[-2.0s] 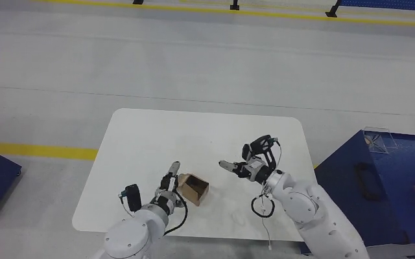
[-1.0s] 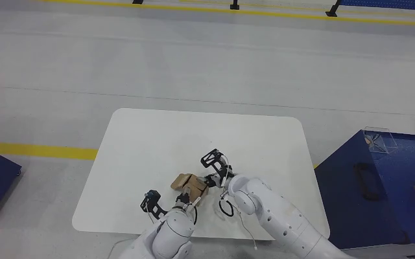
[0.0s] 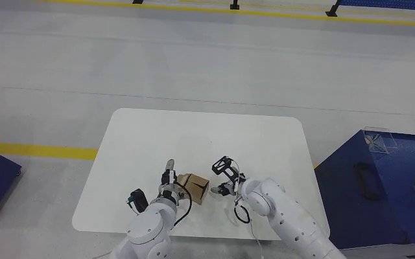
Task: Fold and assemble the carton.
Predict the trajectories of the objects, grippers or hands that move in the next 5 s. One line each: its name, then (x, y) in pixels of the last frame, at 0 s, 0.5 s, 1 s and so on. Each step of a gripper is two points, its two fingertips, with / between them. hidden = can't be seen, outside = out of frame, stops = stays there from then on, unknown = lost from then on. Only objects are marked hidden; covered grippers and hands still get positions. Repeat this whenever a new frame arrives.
small brown cardboard carton: (193, 188) (185, 182) (184, 183) (183, 184) (182, 185) (178, 182) (185, 179) (192, 179) (195, 181) stops
robot's left gripper: (182, 193)/(171, 159) (182, 193)/(171, 159) (183, 197)/(166, 169) (176, 200)/(151, 180) (175, 197)/(151, 181) (159, 188)/(134, 178) (167, 176)/(144, 165) (184, 183)/(165, 164) (196, 185)/(172, 163) (191, 190)/(189, 167) (182, 202)/(192, 177)
robot's right gripper: (210, 191)/(235, 171) (195, 177)/(221, 161) (192, 165)/(219, 152) (187, 168)/(215, 150) (182, 174)/(208, 152) (182, 177)/(207, 155) (188, 166)/(215, 147) (204, 160)/(232, 145) (204, 159)/(233, 145) (203, 162)/(233, 147) (199, 166)/(227, 150)

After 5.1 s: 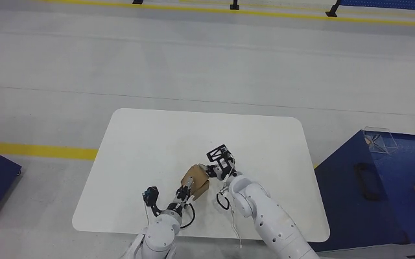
robot's left gripper: (182, 200)/(191, 176) (186, 195)/(192, 178) (188, 195)/(193, 177) (187, 195)/(191, 179) (186, 195)/(190, 179) (186, 194)/(190, 178) (186, 194)/(191, 178) (187, 195)/(192, 180) (188, 194)/(192, 179) (186, 194)/(191, 177) (179, 189)/(202, 181)
robot's right gripper: (198, 166)/(226, 150) (196, 169)/(224, 152) (198, 165)/(227, 150) (196, 171)/(224, 155) (196, 171)/(224, 155) (197, 169)/(225, 154) (196, 170)/(224, 155) (197, 171)/(224, 156) (196, 169)/(224, 154) (194, 173)/(221, 157) (201, 164)/(230, 151)

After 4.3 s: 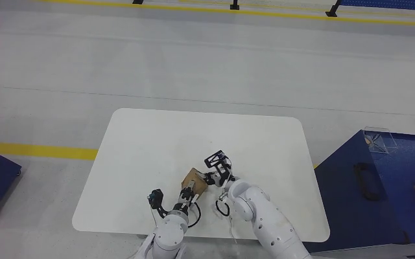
small brown cardboard carton: (195, 184) (194, 184) (194, 184) (192, 185) (189, 188) (195, 188) (203, 188) (204, 187) stops
robot's left gripper: (188, 195)/(193, 179) (186, 190)/(197, 175) (177, 189)/(202, 180) (174, 181)/(207, 200) (169, 178)/(201, 198) (180, 181)/(197, 192) (187, 182)/(203, 185) (176, 187)/(195, 175) (198, 176)/(225, 185) (209, 182)/(209, 182) (207, 178)/(207, 179)
robot's right gripper: (195, 174)/(222, 157) (198, 167)/(226, 152) (202, 164)/(230, 151) (194, 171)/(220, 153) (192, 169)/(218, 152) (199, 167)/(226, 152) (215, 153)/(245, 145) stops

